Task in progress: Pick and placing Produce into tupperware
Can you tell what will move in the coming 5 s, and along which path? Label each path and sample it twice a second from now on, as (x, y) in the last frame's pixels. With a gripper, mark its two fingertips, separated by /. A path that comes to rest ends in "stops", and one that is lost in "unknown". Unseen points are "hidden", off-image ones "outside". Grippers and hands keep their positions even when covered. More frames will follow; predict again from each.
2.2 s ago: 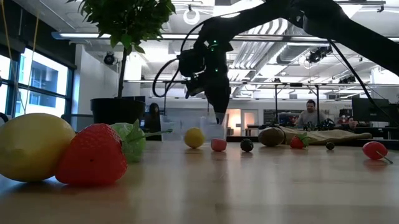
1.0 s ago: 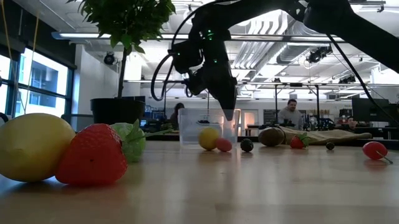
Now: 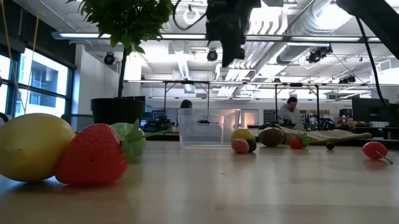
small yellow lemon: (243, 139) (252, 139) (257, 138) (257, 138) (256, 138) (254, 138) stops
robot's left gripper: outside outside outside outside outside outside (126, 39)/(126, 39) (118, 121)/(118, 121) (127, 145)/(127, 145) (130, 145)/(130, 145) (131, 144)/(131, 144)
robot's right gripper: (223, 67)/(223, 67) (230, 40)/(230, 40) (249, 38)/(249, 38) (268, 37)/(268, 37) (268, 36)/(268, 36) (270, 38)/(270, 38) (274, 40)/(274, 40) (275, 41)/(275, 41) (275, 41)/(275, 41) (276, 41)/(276, 41) (279, 42)/(279, 42)

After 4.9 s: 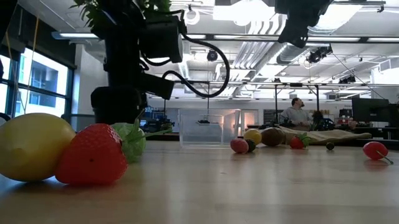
potted plant: (122, 68) (120, 70) (118, 71) (113, 73) stops
robot's left gripper: (131, 144)/(131, 144) (134, 143)/(134, 143) (134, 142)/(134, 142) (135, 139)/(135, 139) (147, 135)/(147, 135) (176, 71)/(176, 71) (164, 10)/(164, 10) (133, 12)/(133, 12) (119, 15)/(119, 15) (117, 14)/(117, 14) (115, 17)/(115, 17)

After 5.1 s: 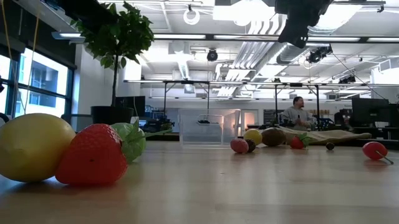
robot's right gripper: (279, 42)/(279, 42) (280, 42)/(280, 42) (288, 45)/(288, 45) (273, 46)/(273, 46) (268, 71)/(268, 71) (276, 92)/(275, 92) (276, 105)/(274, 106) (268, 108)/(265, 109) (270, 106)/(268, 107) (276, 117)/(270, 118) (277, 129)/(271, 131)

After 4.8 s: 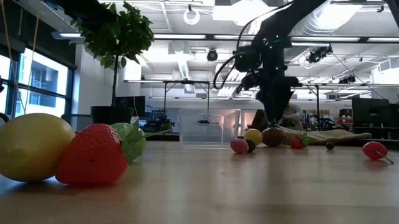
small yellow lemon: (252, 138) (252, 138) (249, 138) (243, 138) (245, 138) (255, 138) (258, 138) (261, 138) (259, 138) (250, 138) (248, 138)
brown kiwi: (272, 137) (272, 137) (269, 137) (267, 137) (265, 129) (243, 91) (226, 103) (210, 114) (200, 123) (201, 129) (204, 133)
robot's right gripper: (277, 122)/(271, 124) (278, 136)/(271, 137) (275, 142)/(268, 143) (273, 142)/(267, 142) (276, 137)/(271, 138) (245, 92)/(243, 97) (202, 29)/(203, 36) (196, 92)/(197, 97) (202, 133)/(203, 136) stops

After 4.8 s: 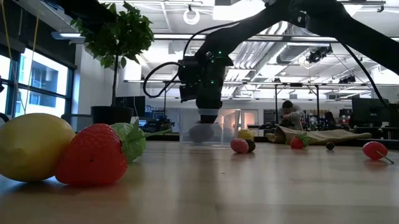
small yellow lemon: (245, 138) (253, 138) (261, 138) (264, 138) (260, 138) (252, 138) (248, 138) (252, 138) (260, 138) (261, 138) (256, 138)
brown kiwi: (202, 133) (206, 133) (210, 134) stops
robot's right gripper: (202, 134)/(203, 137) (203, 132)/(205, 135) (202, 105)/(203, 109) (219, 83)/(224, 89) (228, 80)/(235, 87) (224, 79)/(233, 85) (196, 67)/(204, 75) (184, 83)/(189, 90) (229, 75)/(233, 80) (260, 102)/(265, 105) (262, 115)/(268, 116)

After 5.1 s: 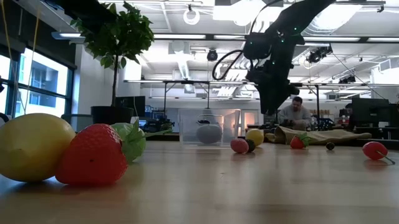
small yellow lemon: (255, 138) (247, 138) (249, 138) (252, 138) (254, 138) (255, 138) (255, 138) (257, 132) (238, 82) (214, 89) (215, 119)
robot's right gripper: (262, 115)/(269, 117) (256, 113)/(264, 116) (246, 122)/(258, 126) (240, 135)/(253, 140) (244, 138)/(258, 142) (242, 144)/(257, 147) (244, 144)/(257, 147) (247, 137)/(258, 140) (226, 82)/(234, 91) (205, 92)/(209, 98) (204, 124)/(208, 127)

